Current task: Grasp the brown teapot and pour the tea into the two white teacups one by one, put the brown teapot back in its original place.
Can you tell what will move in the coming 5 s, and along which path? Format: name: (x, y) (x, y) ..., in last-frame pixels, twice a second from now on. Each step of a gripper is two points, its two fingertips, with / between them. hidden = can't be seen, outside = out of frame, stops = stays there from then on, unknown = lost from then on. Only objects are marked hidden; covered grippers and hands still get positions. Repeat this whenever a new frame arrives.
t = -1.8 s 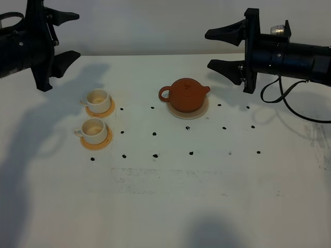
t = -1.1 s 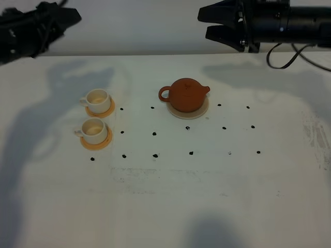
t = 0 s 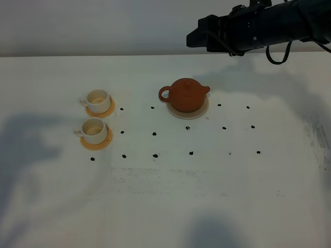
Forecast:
right gripper: (188, 38)/(187, 44) (171, 46)/(168, 52) (165, 52)/(156, 60) (161, 63)/(147, 77) (158, 63)/(144, 76) (157, 63)/(141, 75) (155, 63)/(139, 75) (158, 58)/(143, 69) (161, 54)/(147, 65) (161, 67)/(144, 78) (162, 74)/(144, 86)

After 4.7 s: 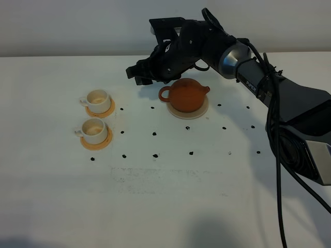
right gripper: (160, 71)/(143, 83) (163, 75)/(145, 88) (164, 79)/(146, 92) (165, 81)/(146, 96) (166, 84)/(146, 98) (166, 86)/(145, 101) (167, 88)/(146, 103) (168, 92)/(147, 107) (170, 94)/(149, 110) (171, 95)/(150, 110) (171, 90)/(149, 104)

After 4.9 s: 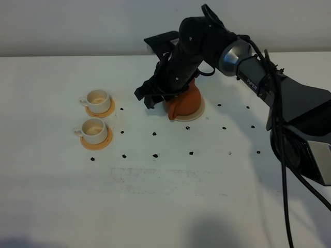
right gripper: (172, 92)/(150, 106) (165, 77)/(143, 90) (171, 68)/(148, 81) (180, 87)/(153, 97) (181, 89)/(155, 94) (174, 94)/(147, 99) (167, 99)/(140, 105) (168, 102)/(142, 108) (169, 105)/(143, 110) (171, 106)/(145, 112) (173, 107)/(146, 112)

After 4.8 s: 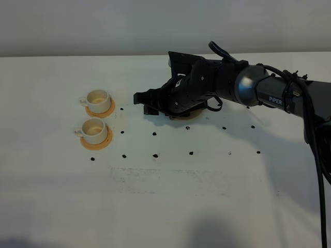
right gripper: (172, 107)/(146, 113) (174, 107)/(147, 112) (176, 108)/(149, 113) (179, 109)/(152, 114) (181, 106)/(153, 111) (183, 103)/(154, 107) (185, 99)/(156, 104) (193, 104)/(164, 109) (196, 102)/(169, 106) (199, 102)/(172, 104) (197, 106)/(172, 108)

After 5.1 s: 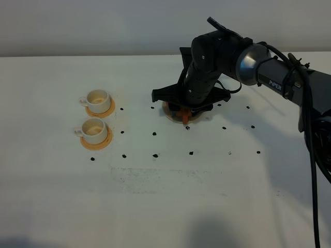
brown teapot: (184, 100) (183, 99) (182, 99) (182, 98) (180, 96) (177, 90) (175, 74) (160, 68) (148, 56) (141, 56) (140, 66)
right gripper: (198, 107)/(173, 109) (196, 107)/(172, 108) (191, 107)/(177, 107) (187, 107)/(181, 107) (185, 105)/(180, 105) (183, 100)/(178, 100) (181, 85)/(176, 86) (168, 79)/(163, 81) (158, 70)/(153, 71) (153, 71)/(147, 72) (151, 81)/(146, 83)

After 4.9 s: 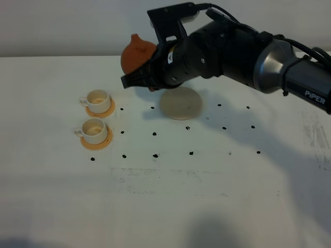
brown teapot: (140, 60) (136, 84) (126, 100) (119, 120) (116, 131) (112, 124) (110, 125) (114, 124) (116, 119) (117, 116) (117, 115)
right gripper: (152, 75)/(146, 76) (149, 96)/(144, 99) (141, 110)/(137, 113) (136, 127)/(132, 131) (134, 136)/(130, 140) (130, 129)/(126, 133) (129, 128)/(125, 133) (132, 126)/(129, 130) (133, 120)/(131, 125) (135, 116)/(133, 121) (134, 115)/(133, 120)

